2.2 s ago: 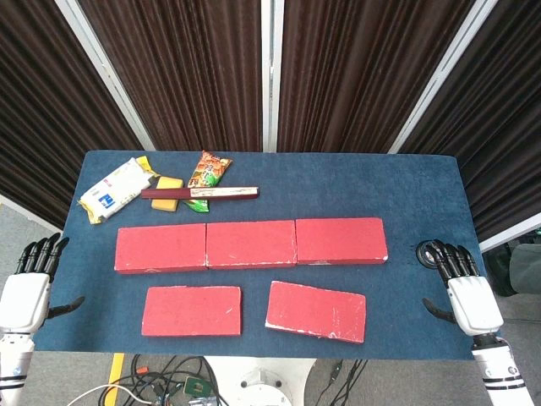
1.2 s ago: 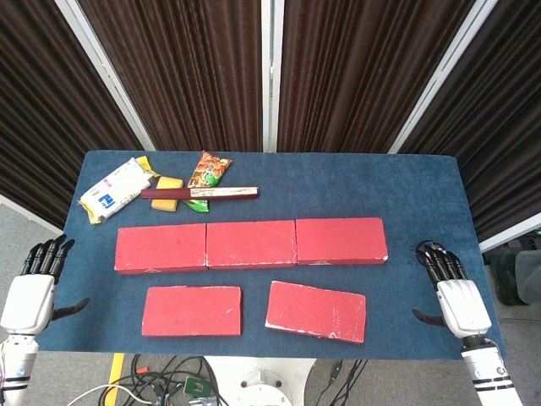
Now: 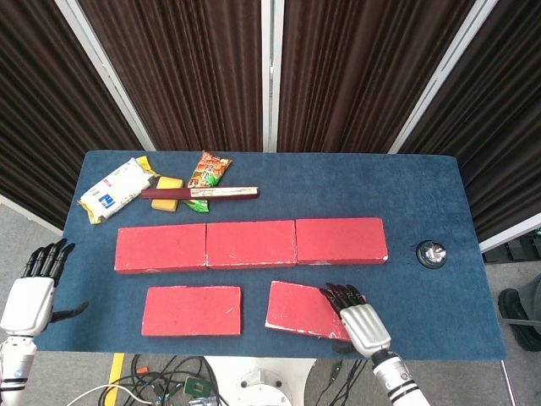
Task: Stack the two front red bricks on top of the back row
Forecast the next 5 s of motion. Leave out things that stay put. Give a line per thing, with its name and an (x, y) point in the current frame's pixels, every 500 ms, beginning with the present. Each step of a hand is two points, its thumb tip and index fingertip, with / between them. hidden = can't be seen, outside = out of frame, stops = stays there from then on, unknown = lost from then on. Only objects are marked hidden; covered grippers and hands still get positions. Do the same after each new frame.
red brick with chipped edges: (316, 311) (316, 311) (316, 311) (316, 310) (318, 293) (311, 252) (296, 235) (288, 236) (285, 239) stops
right robot hand: (332, 348)/(320, 289) (329, 345)/(317, 286) (326, 343)/(315, 286) (326, 341)/(316, 284) (331, 324)/(322, 263) (328, 279)/(314, 221) (314, 257)/(294, 205) (304, 257)/(284, 207) (299, 260)/(280, 211) stops

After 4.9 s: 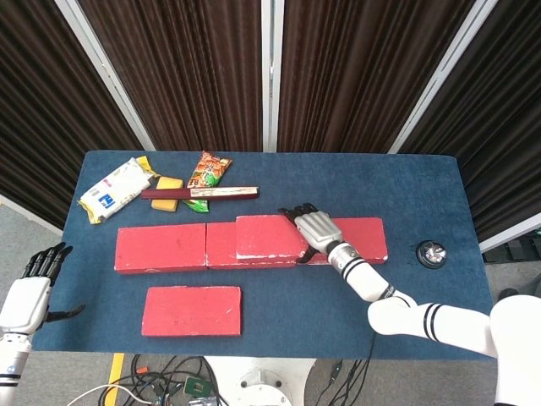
left robot hand: (85, 305)/(72, 246) (85, 305)/(72, 247) (84, 306)/(72, 247) (84, 305)/(72, 247) (84, 305)/(71, 247) (85, 306)/(73, 248) (86, 306)/(75, 247) (101, 311)/(95, 251) (155, 330)/(162, 271) (177, 343)/(194, 282) (188, 341)/(204, 282)
right robot hand: (296, 261)/(278, 210) (295, 261)/(278, 210) (295, 261)/(278, 210) (297, 260)/(279, 210) (296, 261)/(277, 211) (298, 261)/(277, 211) (299, 262)/(276, 210) (317, 253)/(298, 195) (351, 236)/(345, 173) (365, 234)/(363, 171) (371, 235)/(371, 172)

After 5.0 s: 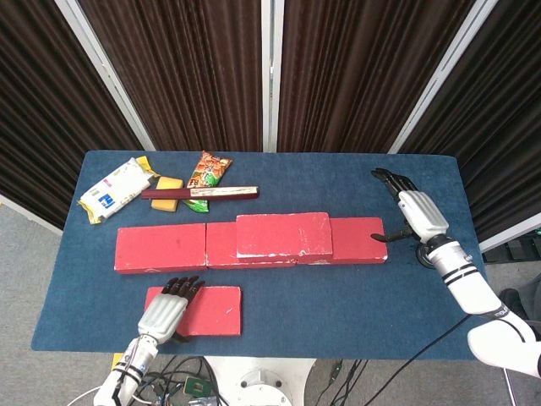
red brick: (192, 310) (193, 310) (193, 307) (193, 308) (181, 292) (169, 260) (179, 246) (182, 240) (185, 239) (189, 239) (191, 239)
left robot hand: (188, 341)/(205, 282) (188, 339)/(203, 280) (187, 337)/(201, 278) (188, 337)/(199, 278) (174, 323)/(185, 260) (161, 291)/(170, 229) (171, 272)/(187, 217) (177, 263)/(190, 210) (180, 262)/(192, 210) (184, 263)/(196, 211) (187, 262)/(198, 211)
right robot hand: (371, 235)/(371, 172) (369, 236)/(369, 173) (370, 236)/(370, 173) (372, 235)/(373, 172) (376, 233)/(378, 170) (377, 233)/(379, 169) (377, 233)/(379, 170) (378, 234)/(382, 171) (380, 234)/(385, 172) stops

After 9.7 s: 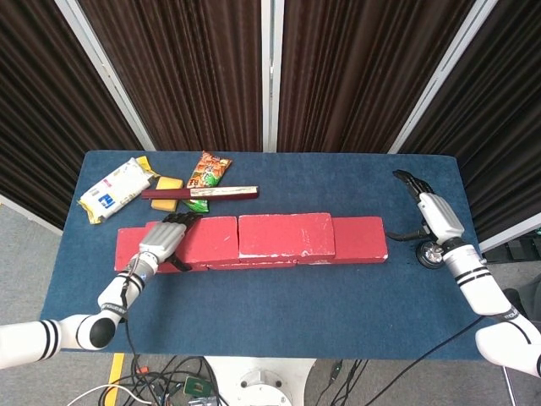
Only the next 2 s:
left robot hand: (191, 268)/(203, 215) (190, 269)/(203, 215) (188, 267)/(200, 211) (156, 267)/(158, 208) (110, 275)/(100, 213)
right robot hand: (385, 233)/(393, 173) (388, 233)/(395, 171) (391, 234)/(399, 171) (410, 253)/(420, 191) (433, 280)/(443, 220)

